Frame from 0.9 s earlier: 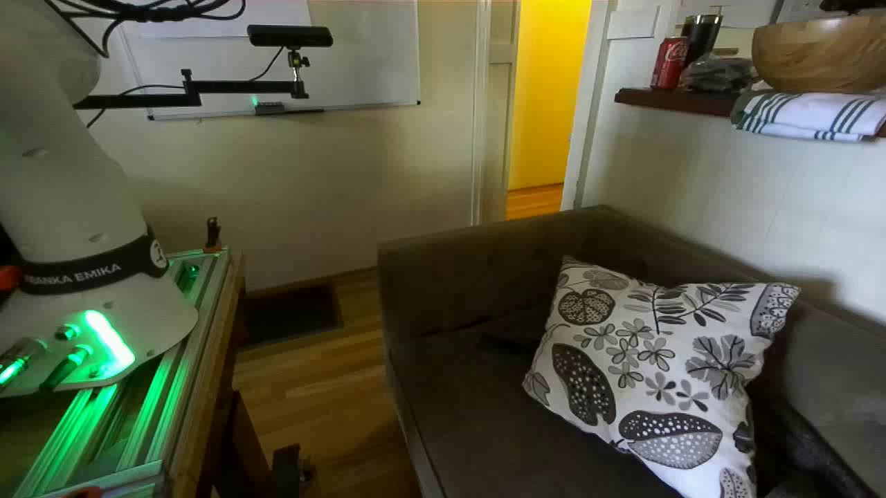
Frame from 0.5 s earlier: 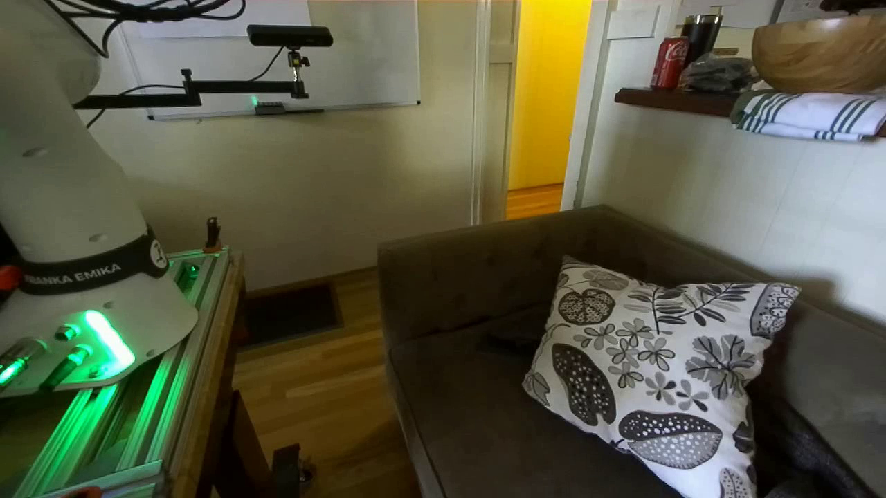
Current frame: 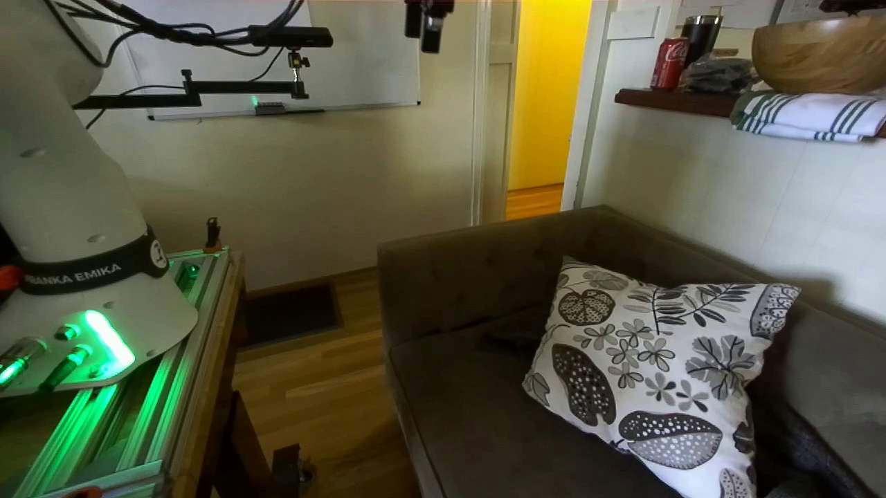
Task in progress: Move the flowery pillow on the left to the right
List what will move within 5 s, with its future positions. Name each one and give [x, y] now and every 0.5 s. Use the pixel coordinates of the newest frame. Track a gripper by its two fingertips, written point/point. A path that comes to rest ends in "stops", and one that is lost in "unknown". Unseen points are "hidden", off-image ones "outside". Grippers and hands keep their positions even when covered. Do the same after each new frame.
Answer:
white floral pillow: [659, 368] [659, 368] [659, 368] [659, 368] [659, 368] [659, 368] [659, 368] [659, 369] [657, 371] [670, 375] [750, 391]
gripper: [434, 53]/[418, 40] [532, 149]/[510, 131] [604, 210]/[578, 189] [633, 243]/[605, 221] [639, 248]/[612, 225] [664, 295]/[637, 270] [676, 323]/[652, 296] [667, 331]/[655, 316] [654, 325]/[653, 324] [679, 316]/[678, 315] [827, 306]/[826, 305]

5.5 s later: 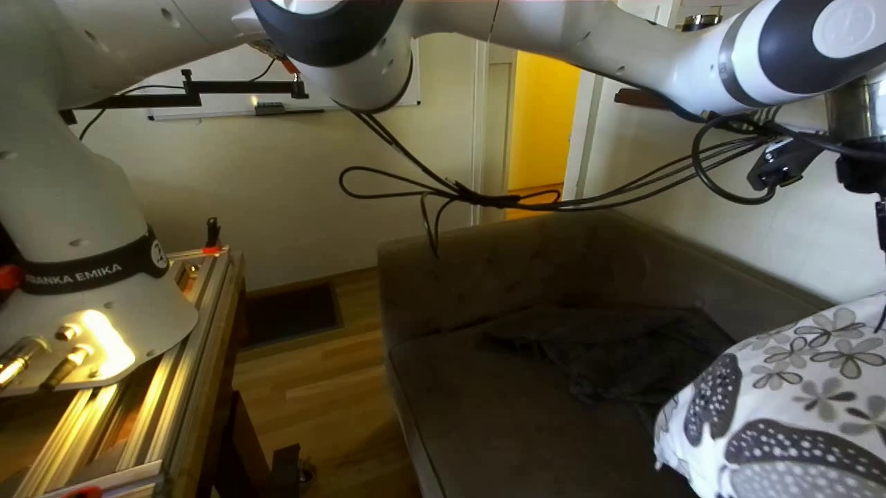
white floral pillow: [825, 407] [794, 412] [818, 485] [820, 443] [822, 495] [842, 484] [862, 473] [875, 468] [864, 488] stops
gripper: outside [876, 368]/[875, 366] outside outside outside outside outside outside outside outside outside

